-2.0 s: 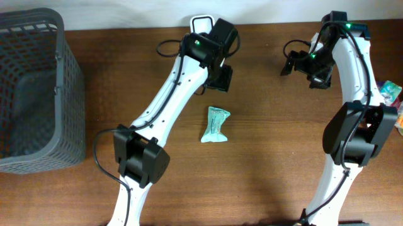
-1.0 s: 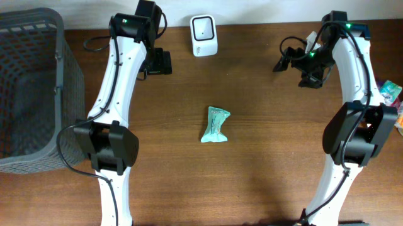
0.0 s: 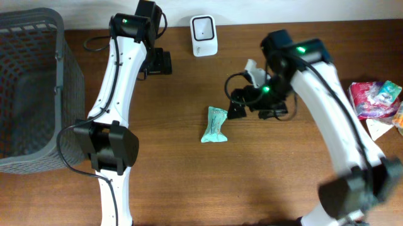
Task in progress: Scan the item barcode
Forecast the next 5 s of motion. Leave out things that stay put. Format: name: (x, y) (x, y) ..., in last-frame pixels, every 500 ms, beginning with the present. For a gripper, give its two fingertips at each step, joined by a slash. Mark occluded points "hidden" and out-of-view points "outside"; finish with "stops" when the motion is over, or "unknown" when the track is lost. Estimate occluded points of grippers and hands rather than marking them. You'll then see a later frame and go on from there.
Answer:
mint-green packet: (215, 125) (215, 125) (215, 125) (226, 125) (253, 127) (263, 131) (256, 133) (257, 136) (256, 136) (241, 133) (221, 128)
robot's right gripper: (229, 117)/(256, 117) (215, 125)/(236, 131) (210, 127)/(227, 133) (217, 136)/(218, 137) (264, 130)/(264, 130) (268, 135)/(271, 136) (238, 129)/(253, 131) (234, 121)/(257, 122) (249, 138)/(264, 141) (207, 132)/(218, 132) (230, 130)/(244, 133)

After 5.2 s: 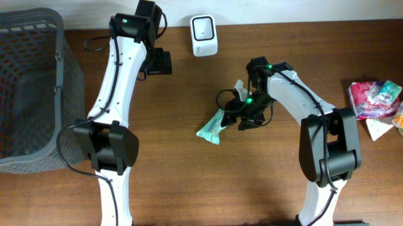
mint-green packet: (213, 126) (211, 129) (208, 132) (226, 128) (259, 119) (279, 113) (279, 113) (279, 113) (278, 112) (266, 107) (227, 111)
robot's right gripper: (223, 126)/(238, 129) (218, 115)/(240, 119) (209, 123)/(222, 124) (216, 121)/(217, 121) (276, 96)/(276, 96) (266, 101)/(294, 111) (263, 104)/(286, 110) (263, 110)/(283, 113) (274, 115)/(286, 115) (263, 110)/(267, 110) (203, 109)/(206, 110)

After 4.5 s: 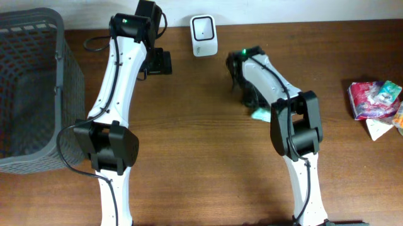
mint-green packet: (266, 107) (227, 111) (230, 110) (236, 110) (232, 112) (231, 110) (235, 109) (236, 109) (238, 109) stops
robot's right gripper: (263, 110)/(267, 110) (203, 109)/(206, 110) (238, 107)/(250, 116) (244, 109)/(263, 114) (233, 115)/(244, 120) (237, 116)/(237, 116) (248, 118)/(254, 119) (215, 99)/(215, 99) (225, 119)/(225, 119) (257, 106)/(258, 106) (232, 120)/(232, 120)

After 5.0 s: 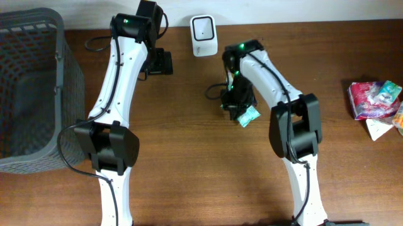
mint-green packet: (241, 107) (243, 96) (244, 92) (244, 91) (244, 90) (244, 90) (241, 89) (236, 88) (229, 82) (214, 59) (231, 69)
robot's right gripper: (232, 120)/(232, 120) (252, 116)/(255, 116) (243, 84)/(265, 94) (234, 71)/(251, 85) (235, 70)/(253, 83) (246, 82)/(267, 95) (248, 82)/(267, 91) (242, 89)/(248, 94) (228, 79)/(228, 79) (209, 45)/(209, 45) (234, 69)/(235, 69)

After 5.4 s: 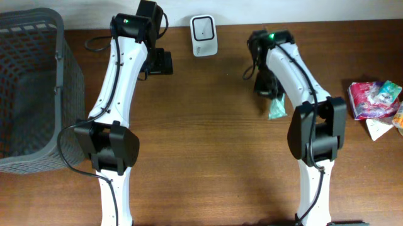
mint-green packet: (276, 103) (274, 116) (283, 121) hidden (273, 114) (256, 79) (240, 44) (223, 25) (225, 26) (305, 67) (340, 96)
robot's right gripper: (276, 99)/(278, 100) (261, 113)/(275, 115) (281, 121)/(283, 121) (271, 120)/(287, 119) (249, 106)/(278, 103) (264, 113)/(279, 115) (254, 81)/(254, 82) (207, 15)/(207, 15) (218, 24)/(218, 24) (332, 65)/(332, 65) (345, 91)/(348, 92)

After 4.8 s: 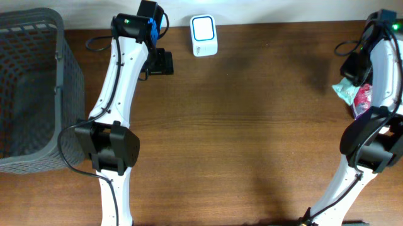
mint-green packet: (348, 89) (336, 99) stops
robot's left gripper: (133, 74)/(164, 72) (133, 74)/(164, 72) (133, 74)/(164, 72) (133, 74)/(164, 72) (133, 74)/(164, 72) (133, 74)/(164, 73) (133, 74)/(164, 73) (133, 74)/(164, 73) (133, 74)/(164, 73) (133, 74)/(164, 73) (148, 72)/(180, 72)
robot's right gripper: (353, 83)/(353, 83) (340, 89)/(370, 98) (343, 68)/(385, 86) (300, 134)/(343, 141) (293, 132)/(333, 137) (310, 140)/(352, 142) (279, 136)/(312, 131) (286, 137)/(319, 134) stops

